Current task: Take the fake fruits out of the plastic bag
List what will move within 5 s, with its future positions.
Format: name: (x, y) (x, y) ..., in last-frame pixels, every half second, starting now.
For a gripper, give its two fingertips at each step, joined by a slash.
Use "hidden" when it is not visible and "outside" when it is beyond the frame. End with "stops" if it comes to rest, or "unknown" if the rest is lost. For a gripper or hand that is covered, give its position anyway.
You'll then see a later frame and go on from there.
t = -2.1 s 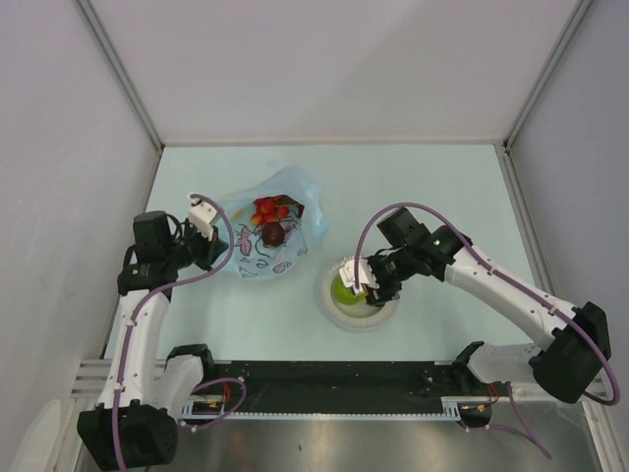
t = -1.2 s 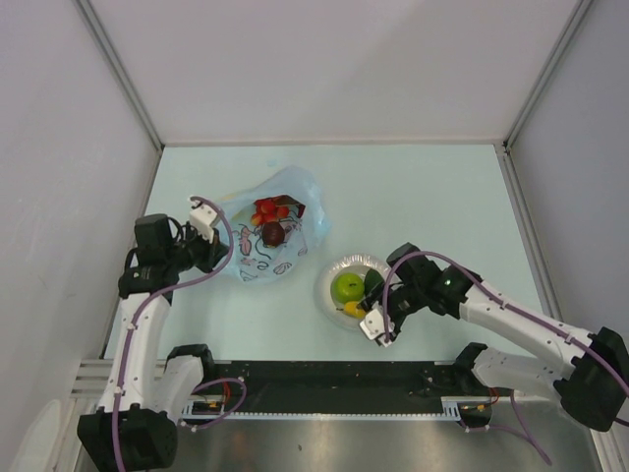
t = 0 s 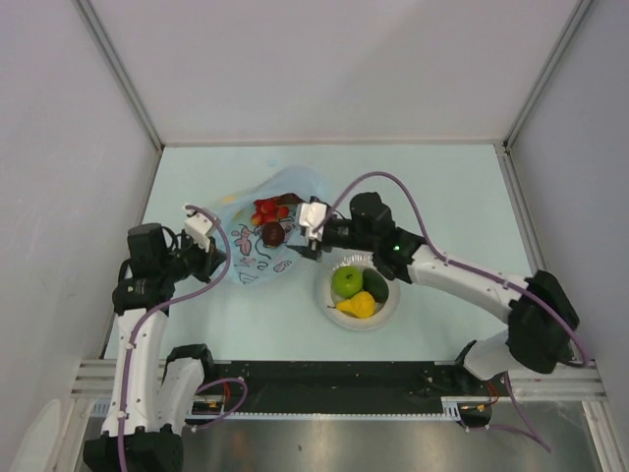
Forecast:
dark red apple: (273, 234) hidden hidden hidden hidden hidden hidden (266, 177) (301, 195) (336, 222) (369, 254)
robot's left gripper: (226, 255)/(226, 255) (224, 252)/(224, 252) (224, 247)/(224, 247) (221, 246)/(221, 246) (221, 248)/(221, 248) (226, 261)/(226, 261) (226, 258)/(226, 258) (223, 238)/(223, 238) (217, 239)/(217, 239) stops
robot's right gripper: (287, 246)/(292, 217) (260, 261)/(265, 247) (254, 240)/(265, 221) (263, 246)/(276, 229) (265, 243)/(274, 232) (249, 236)/(270, 219) (255, 245)/(268, 233) (257, 193)/(263, 167) (270, 207)/(275, 181) (361, 238)/(368, 215) (366, 265)/(371, 246)

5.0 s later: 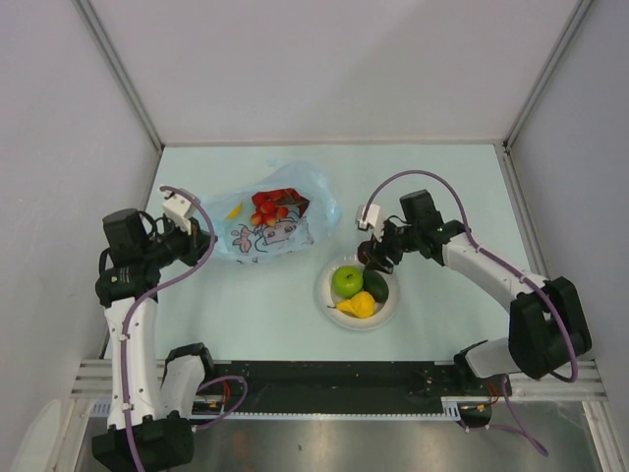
light blue plastic bag: (274, 215) (274, 216) (274, 216) (274, 218) (273, 219) (273, 220) (273, 220) (269, 218) (264, 215) (264, 223) (259, 234)
green apple: (347, 281) (346, 283) (347, 294) stops
yellow pear: (357, 305) (358, 306) (364, 316) (365, 318) (365, 319) (365, 319) (365, 317) stops
dark red apple: (370, 254) (363, 261) (363, 267) stops
yellow lemon: (233, 208) (233, 208) (233, 208) (233, 208) (233, 208) (233, 207) (233, 207) (234, 212) (234, 220) (230, 227) hidden
red strawberry: (301, 206) (301, 206) (301, 206) (301, 207) (301, 207) (301, 207) (301, 207) (299, 203) (297, 196) hidden (286, 210)
robot's left gripper: (216, 237)/(216, 237) (215, 240)/(215, 240) (215, 240)/(215, 240) (217, 244)/(217, 244) (218, 245)/(218, 245) (219, 249)/(219, 249) (218, 251)/(218, 251) (221, 259)/(221, 259) (214, 260)/(214, 260) (204, 270)/(204, 270) (210, 286)/(210, 286)
robot's right gripper: (366, 265)/(371, 245) (360, 271)/(364, 252) (359, 280)/(363, 251) (356, 248)/(364, 215) (376, 310)/(362, 279) (366, 327)/(353, 313) (366, 323)/(359, 317) (344, 287)/(335, 257) (261, 223)/(265, 210) (234, 250)/(244, 232) (223, 247)/(242, 229)

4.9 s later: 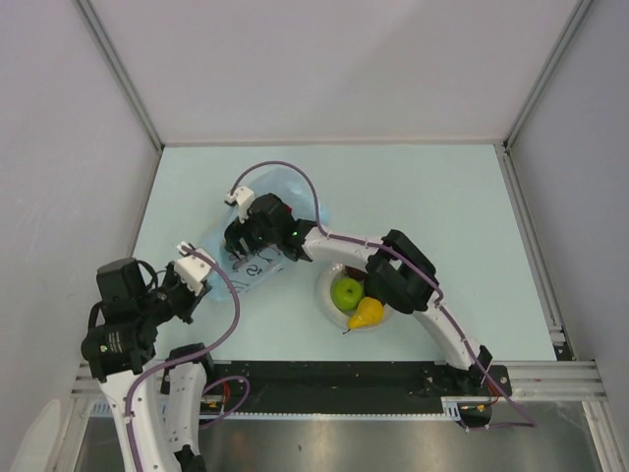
white paper plate: (358, 292) (358, 292) (358, 292) (358, 292) (358, 292) (358, 292) (358, 292) (360, 293) (369, 300) stops
green apple: (347, 293) (347, 293) (347, 293) (347, 293) (347, 293) (347, 293) (347, 293) (350, 295) (361, 306) (361, 310) (361, 311)
dark green avocado: (375, 289) hidden hidden (375, 289) (375, 289) (375, 289) (375, 289) (377, 288) (383, 292) (384, 302) (385, 303)
yellow pear: (367, 313) (367, 313) (367, 313) (367, 313) (367, 313) (367, 313) (367, 313) (371, 313) (390, 315) (391, 329) (390, 332)
dark red apple: (359, 266) hidden hidden (359, 266) (359, 266) (359, 266) (359, 266) (358, 267) (356, 276) (358, 283) (359, 285)
yellow lemon: hidden (228, 237) (227, 241) (239, 239) (268, 248) (357, 250) (387, 265) (386, 264) (380, 261) (380, 272) (382, 274)
bunch of red lychees: hidden (255, 239) (254, 242) (262, 235) (264, 224) stops
robot's left gripper: (210, 285)/(210, 285) (211, 284)/(211, 284) (208, 278)/(208, 278) (209, 259)/(209, 259) (214, 254)/(214, 254) (216, 252)/(216, 252) (217, 247)/(217, 247) stops
robot's right gripper: (227, 248)/(245, 230) (205, 240)/(226, 224) (203, 244)/(220, 232) (237, 248)/(247, 230) (268, 267)/(265, 240) (357, 265)/(358, 240) (391, 281)/(393, 259) (388, 279)/(390, 256) (381, 276)/(380, 252) (386, 287)/(381, 264) (393, 288)/(389, 259)

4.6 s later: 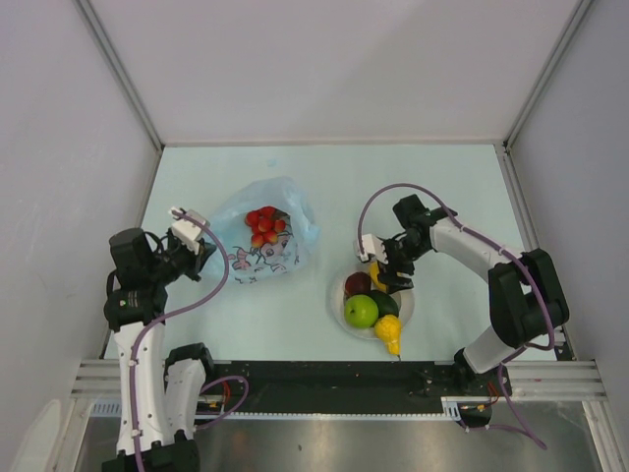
yellow pear: (389, 332) (390, 332) (391, 331) (390, 332) (392, 331) (408, 319) (412, 303) (407, 297) stops
robot's left gripper: (215, 246)/(215, 246) (216, 245)/(216, 245) (217, 244)/(217, 244) (218, 244)/(218, 244) (219, 245)/(219, 245) (220, 243)/(220, 243) (222, 243)/(222, 243) (222, 243)/(222, 243) (224, 255)/(224, 255) (223, 255)/(223, 255) (230, 268)/(230, 268)
robot's right gripper: (388, 290)/(382, 266) (395, 282)/(393, 252) (392, 289)/(394, 257) (391, 333)/(386, 306) (389, 329)/(386, 317) (412, 314)/(412, 302) (409, 293)/(413, 284) (402, 298)/(413, 274) (330, 236)/(339, 211) (268, 240)/(274, 232) (277, 218)/(299, 196)

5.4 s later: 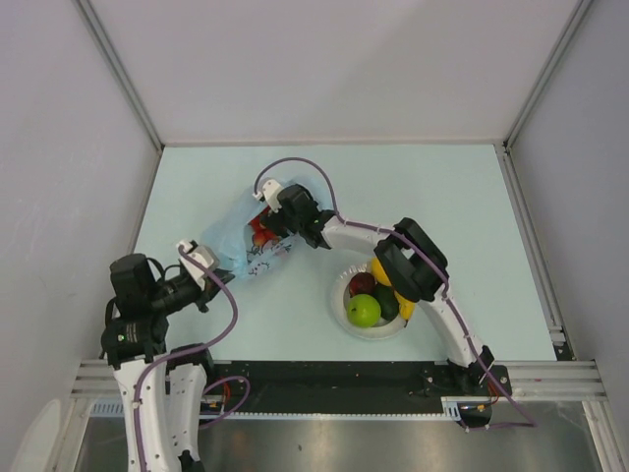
light blue plastic bag: (261, 227) (260, 229) (268, 239) (269, 242) (271, 244) (274, 244) (277, 244) (276, 244) (275, 244) (273, 240) (256, 210)
bunch of red lychees: (267, 228) (261, 221) (263, 221) (258, 239) (260, 246) (269, 242) (273, 237) (269, 239) (267, 240) (268, 240) (273, 231)
robot's left gripper: (235, 273)/(235, 273) (235, 265)/(235, 265) (238, 258)/(238, 258) (237, 255)/(237, 255) (237, 256)/(237, 256) (237, 257)/(237, 257) (237, 257)/(237, 257) (237, 257)/(237, 257) (237, 258)/(237, 258) (233, 257)/(233, 257) (197, 175)/(197, 175)
robot's right gripper: (281, 225)/(300, 202) (285, 212)/(289, 205) (280, 217)/(280, 215) (252, 241)/(256, 221) (280, 252)/(284, 238) (298, 247)/(301, 235) (294, 238)/(304, 220) (295, 237)/(297, 231) (283, 226)/(284, 224) (293, 234)/(301, 221) (283, 171)/(301, 150)

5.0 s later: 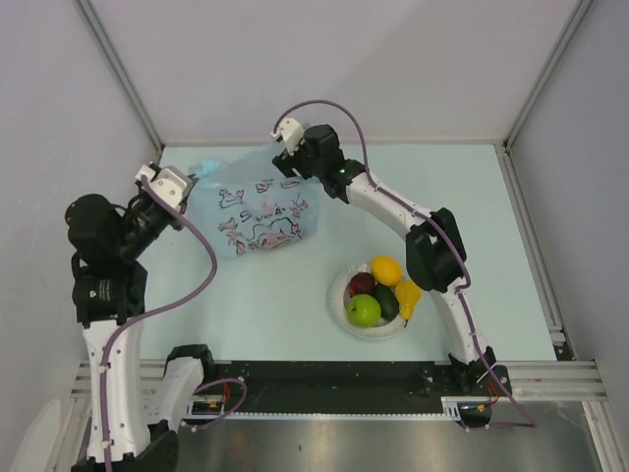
light blue plastic bag: (255, 205) (273, 258) (272, 255) (271, 255) (273, 254) (277, 249) (282, 249) stops
bunch of red lychees: (273, 228) (269, 254) (266, 243) (265, 245) stops
red strawberry: hidden hidden hidden hidden hidden (283, 228) (308, 230) (366, 274) hidden hidden hidden
robot's left gripper: (198, 176)/(198, 176) (226, 266)/(226, 266) (228, 264)/(228, 264) (229, 262)/(229, 262) (231, 262)/(231, 262) (232, 256)/(232, 256) stops
robot's right gripper: (286, 171)/(304, 150) (306, 270)/(313, 250) (280, 239)/(286, 227) (280, 250)/(296, 234) (284, 249)/(293, 242) (289, 242)/(294, 231) (302, 242)/(304, 228) (374, 274)/(372, 258) (395, 316)/(390, 300) (386, 296)/(382, 281) (384, 296)/(376, 269)

